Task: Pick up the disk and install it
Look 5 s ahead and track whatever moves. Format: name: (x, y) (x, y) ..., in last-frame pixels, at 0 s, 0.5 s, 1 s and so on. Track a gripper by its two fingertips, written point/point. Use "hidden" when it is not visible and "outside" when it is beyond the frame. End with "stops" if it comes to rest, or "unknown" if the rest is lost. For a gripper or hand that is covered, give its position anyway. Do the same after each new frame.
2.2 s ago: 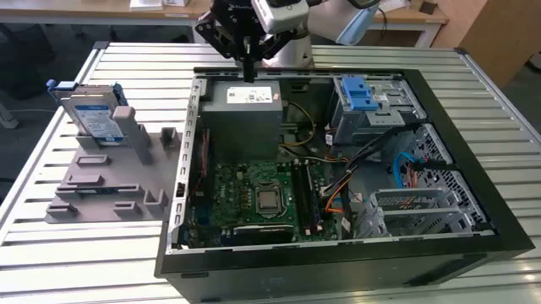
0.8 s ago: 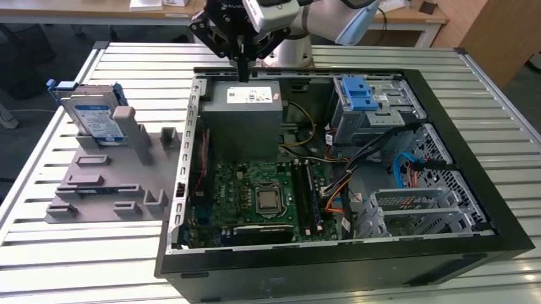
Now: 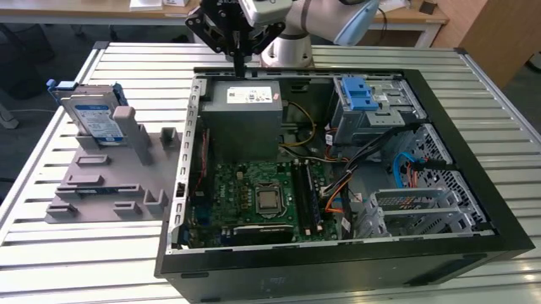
black robot gripper: (237, 78)/(243, 78) (229, 76)/(235, 76) (221, 75)/(227, 75) (212, 73)/(218, 73) (204, 73)/(210, 73) (196, 73)/(202, 73) (189, 72)/(194, 72) (181, 72)/(187, 72) (171, 72)/(177, 72) (165, 72)/(171, 72) (156, 71)/(162, 71)

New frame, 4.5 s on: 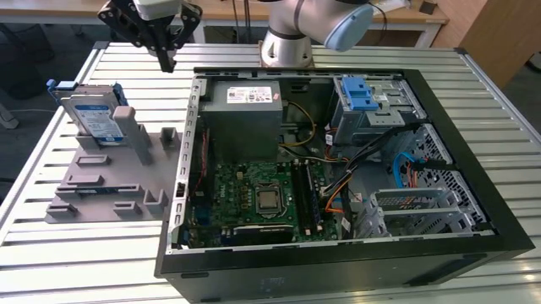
black robot gripper: (165, 72)/(171, 72) (156, 71)/(162, 71) (148, 71)/(153, 71) (138, 70)/(144, 70) (130, 69)/(136, 69) (124, 69)/(130, 69) (119, 69)/(125, 69) (114, 69)/(120, 69) (109, 69)/(115, 69) (104, 69)/(110, 69) (98, 68)/(104, 68)

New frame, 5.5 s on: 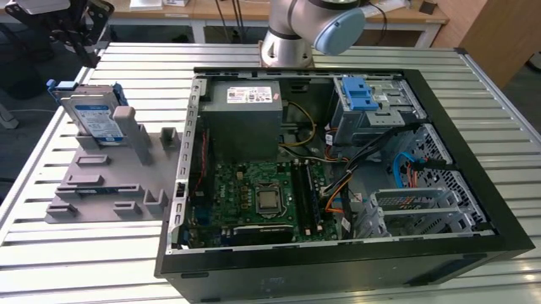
black robot gripper: (88, 68)/(94, 68) (79, 66)/(85, 66) (68, 64)/(74, 64) (58, 64)/(64, 64) (49, 63)/(55, 63) (41, 63)/(47, 63) stops

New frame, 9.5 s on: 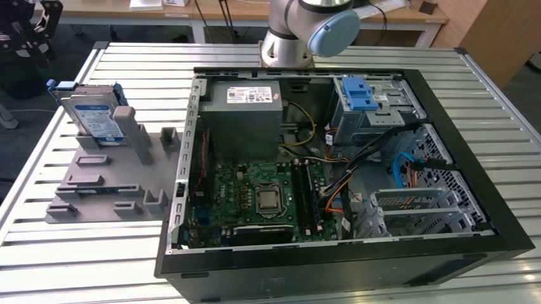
black robot gripper: (43, 70)/(47, 67) (44, 71)/(48, 68) (44, 72)/(48, 68) (44, 73)/(48, 70) (45, 74)/(48, 71) (45, 76)/(48, 72) (45, 77)/(49, 73) (45, 79)/(51, 72) (46, 81)/(54, 72) (46, 85)/(57, 72) (48, 88)/(60, 73)

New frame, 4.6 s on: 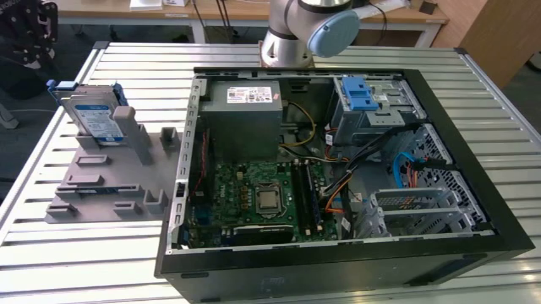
black robot gripper: (46, 85)/(57, 72) (48, 88)/(60, 73) (50, 91)/(63, 74) (52, 94)/(66, 76) (54, 97)/(69, 77) (57, 98)/(71, 79) (59, 100)/(74, 81) (61, 102)/(76, 82) stops

